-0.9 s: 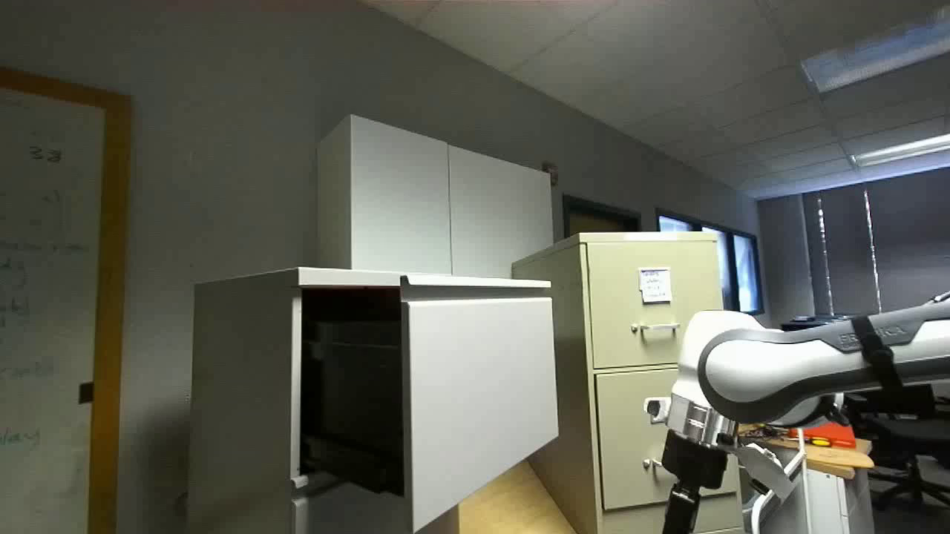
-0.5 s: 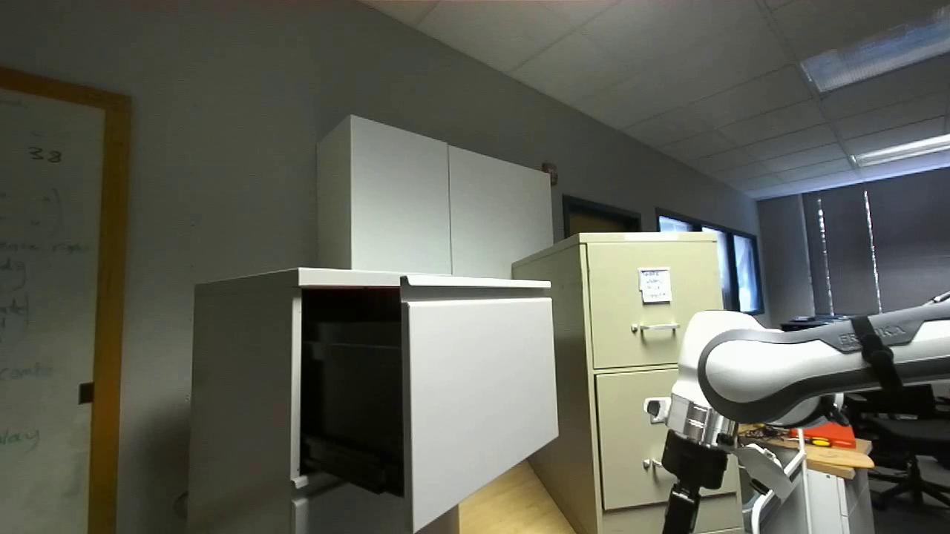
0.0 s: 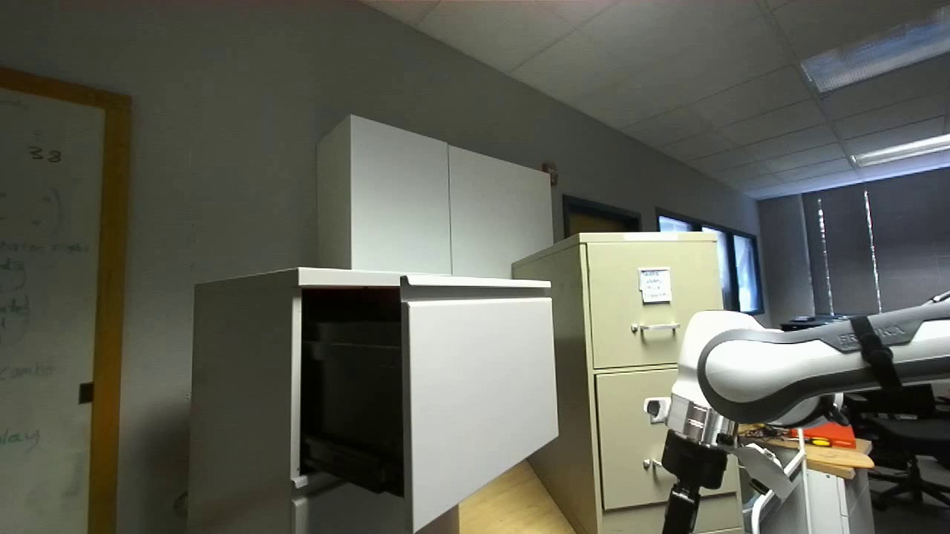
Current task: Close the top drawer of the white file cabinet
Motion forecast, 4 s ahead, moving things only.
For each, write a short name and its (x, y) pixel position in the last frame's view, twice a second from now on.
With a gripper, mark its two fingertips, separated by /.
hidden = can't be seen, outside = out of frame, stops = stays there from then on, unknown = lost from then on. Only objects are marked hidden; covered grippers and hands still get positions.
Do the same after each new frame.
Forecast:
white cabinet drawer: (433, 389) (433, 389) (433, 389) (433, 389) (432, 389) (422, 387) (405, 384) (389, 381) (375, 379)
gripper: outside (652, 528)/outside (598, 453)/(591, 480) (554, 388)/(547, 399) (509, 365)/(509, 365) (473, 365)/(472, 366) (433, 362)/(432, 362) (393, 356)/(392, 356) (361, 362)/(361, 362)

